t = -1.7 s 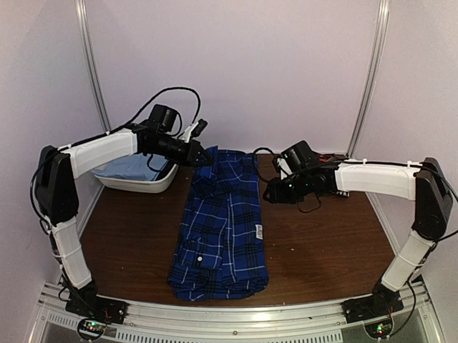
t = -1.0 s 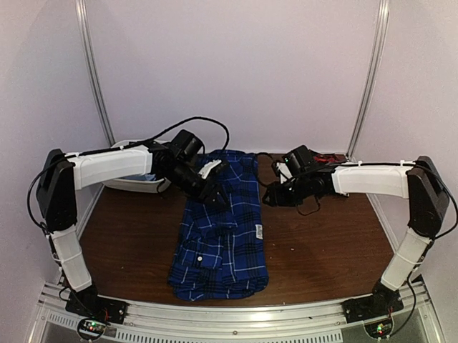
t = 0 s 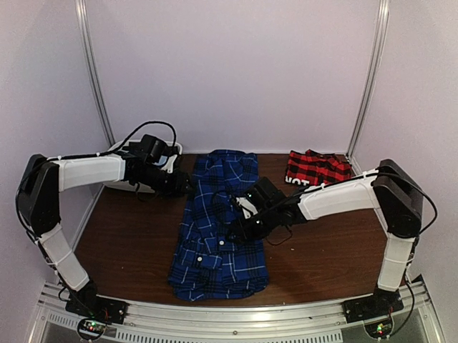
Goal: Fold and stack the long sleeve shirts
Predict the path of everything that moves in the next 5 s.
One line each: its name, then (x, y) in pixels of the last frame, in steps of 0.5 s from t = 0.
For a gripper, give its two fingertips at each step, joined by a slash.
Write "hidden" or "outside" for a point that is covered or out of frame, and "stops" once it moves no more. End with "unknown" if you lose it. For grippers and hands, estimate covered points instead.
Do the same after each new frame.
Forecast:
robot's left gripper: (184, 195)/(196, 191) (184, 192)/(196, 188) (179, 188)/(190, 184) (182, 194)/(190, 190) (200, 202)/(207, 198) (210, 194)/(221, 188) (197, 190)/(208, 182) (193, 198)/(200, 193) (186, 196)/(192, 194) (196, 190)/(202, 188) (204, 197)/(210, 195)
robot's right gripper: (226, 240)/(238, 238) (226, 246)/(233, 245) (206, 193)/(206, 193) (208, 139)/(208, 140) (212, 132)/(212, 132) (210, 138)/(210, 138) (218, 145)/(218, 145) (233, 169)/(233, 169) (252, 220)/(252, 220) (252, 235)/(252, 235) (257, 252)/(261, 252)

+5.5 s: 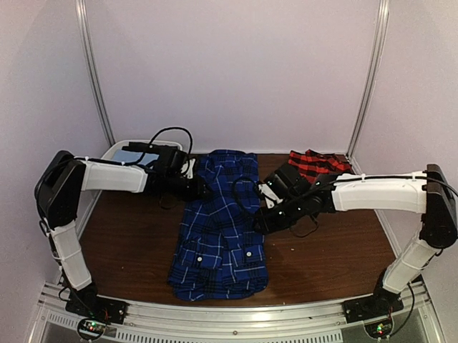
robot's left gripper: (207, 195)/(213, 193) (208, 196)/(214, 195) (208, 198)/(214, 197) (208, 199)/(214, 197) (211, 196)/(216, 195) (215, 194)/(220, 193) (210, 194)/(216, 193) (206, 187)/(212, 186) (196, 188)/(202, 186) (193, 189)/(199, 187) (175, 222)/(182, 221)
robot's right gripper: (252, 230)/(263, 227) (230, 262)/(242, 255) (230, 268)/(241, 261) (233, 262)/(233, 262) (224, 270)/(232, 265) (234, 248)/(241, 247) (242, 257)/(248, 257) (233, 210)/(239, 211) (237, 167)/(241, 170) (239, 166)/(242, 169) (248, 159)/(251, 163)

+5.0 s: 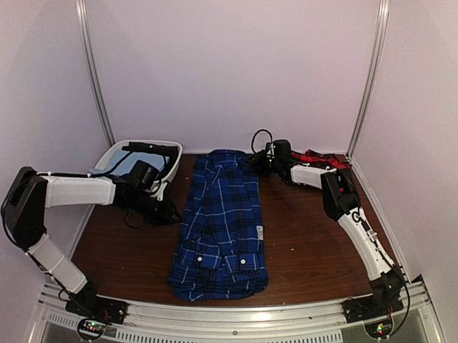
robot's left gripper: (175, 222)/(182, 221) (172, 249)/(179, 248) (172, 261)/(180, 260) (166, 254)/(177, 252) (169, 260)/(177, 257) (178, 266)/(181, 265) (181, 272)/(185, 271) (175, 265)/(185, 262) (183, 268)/(189, 266) (189, 267)/(189, 267) (190, 258)/(190, 258)
robot's right gripper: (248, 159)/(251, 163) (247, 156)/(252, 162) (259, 172)/(266, 177) (267, 229)/(274, 232) (261, 257)/(270, 260) (262, 261)/(271, 264) (264, 263)/(274, 266) (262, 266)/(272, 268) (259, 267)/(267, 269) (260, 268)/(262, 268) (257, 258)/(257, 258)

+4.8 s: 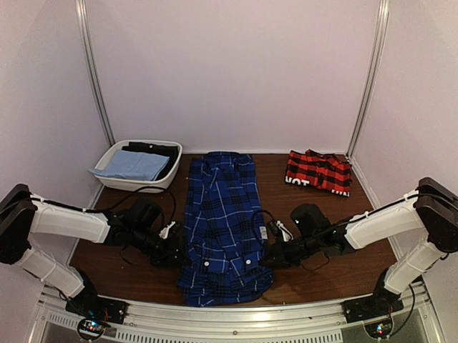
blue plaid shirt: (223, 232) (221, 213) (223, 191) stops
robot's left gripper: (190, 263)/(190, 263) (187, 234)/(187, 234) (190, 206)/(190, 206) (188, 208)/(192, 198) (178, 204)/(187, 193) (184, 233)/(192, 230) (203, 234)/(208, 232) (205, 182)/(210, 180) (185, 201)/(195, 198) (187, 220)/(198, 216) (205, 201)/(206, 200)
robot's right gripper: (259, 264)/(259, 264) (254, 227)/(254, 228) (253, 201)/(253, 201) (254, 195)/(259, 201) (257, 187)/(268, 192) (256, 221)/(266, 220) (240, 217)/(249, 216) (238, 183)/(248, 183) (237, 174)/(254, 173) (254, 185)/(271, 183) (253, 187)/(270, 186)

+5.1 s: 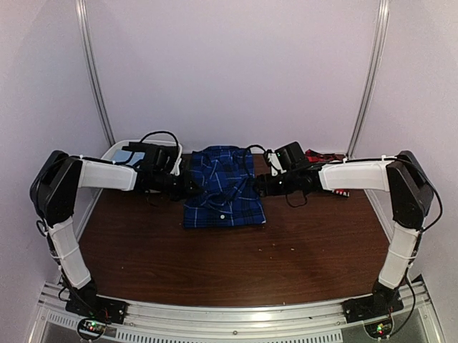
robot's left gripper: (202, 191)/(202, 191) (197, 178)/(198, 176) (186, 179)/(196, 172) (190, 178)/(197, 174) (198, 185)/(204, 182) (202, 182)/(206, 180) (198, 177)/(203, 175) (197, 170)/(202, 169) (217, 182)/(222, 180) (220, 181)/(225, 180) (215, 173)/(221, 171)
robot's right gripper: (254, 188)/(270, 187) (253, 185)/(269, 185) (250, 184)/(259, 184) (249, 175)/(252, 175) (255, 172)/(269, 171) (252, 174)/(261, 173) (230, 193)/(236, 193) (223, 185)/(230, 186) (227, 178)/(236, 180) (238, 165)/(247, 168) (243, 185)/(250, 187)

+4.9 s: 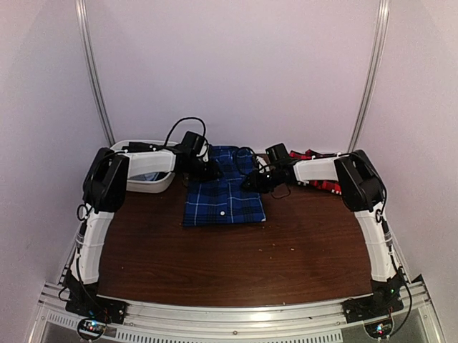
blue plaid shirt: (223, 188) (223, 188) (223, 188) (223, 188) (223, 188) (223, 188) (223, 191) (226, 208) (225, 215) (226, 198) (228, 191)
robot's left gripper: (217, 177)/(223, 175) (197, 184)/(204, 182) (178, 216)/(185, 215) (176, 223)/(184, 221) (179, 226)/(187, 224) (182, 226)/(187, 225) (186, 228)/(187, 228) (183, 246)/(183, 246) (176, 256)/(176, 256) (188, 176)/(188, 176) (203, 183)/(203, 183)
robot's right gripper: (243, 186)/(250, 188) (250, 184)/(259, 185) (268, 206)/(277, 208) (263, 213)/(273, 214) (259, 216)/(267, 217) (259, 219)/(265, 220) (264, 224)/(264, 224) (272, 241)/(272, 241) (274, 248)/(274, 248) (260, 173)/(260, 173) (253, 179)/(253, 179)

